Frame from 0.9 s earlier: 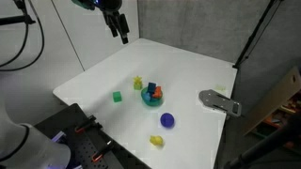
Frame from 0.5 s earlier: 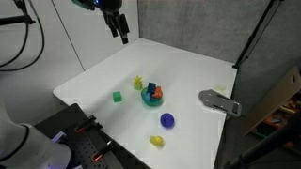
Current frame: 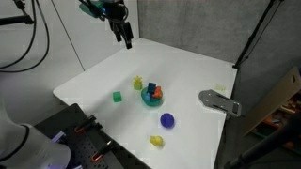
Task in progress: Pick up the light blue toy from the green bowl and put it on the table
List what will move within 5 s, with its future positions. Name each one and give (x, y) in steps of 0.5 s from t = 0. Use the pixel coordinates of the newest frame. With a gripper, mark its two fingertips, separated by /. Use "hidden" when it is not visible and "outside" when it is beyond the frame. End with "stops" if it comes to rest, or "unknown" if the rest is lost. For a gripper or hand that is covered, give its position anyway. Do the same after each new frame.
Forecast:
light blue toy: (149, 97) (149, 97) (149, 97) (149, 97) (149, 97) (149, 97) (149, 97) (149, 97) (151, 97) (151, 94) (151, 87)
gripper: (129, 49)/(121, 43) (138, 61)/(129, 54) (147, 72)/(137, 67) (149, 87)/(140, 82) (151, 95)/(142, 89) (152, 92)/(144, 86) (152, 93)/(143, 87) (152, 98)/(144, 92) (150, 100)/(144, 94) (150, 95)/(147, 91) (148, 88)/(146, 85)

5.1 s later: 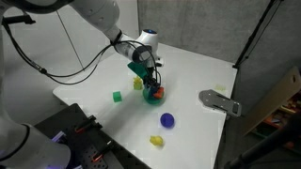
light blue toy: (150, 86) (153, 96) (155, 106) (155, 118) (151, 126) (151, 126) (154, 128) stops
gripper: (148, 88)/(145, 85) (153, 93)/(150, 90) (159, 105)/(155, 103) (158, 118)/(155, 117) (155, 126)/(151, 125) (155, 126)/(150, 125) (159, 120)/(147, 119) (157, 108)/(146, 107) (151, 95)/(140, 91) (149, 85)/(138, 79) (143, 76)/(132, 70)

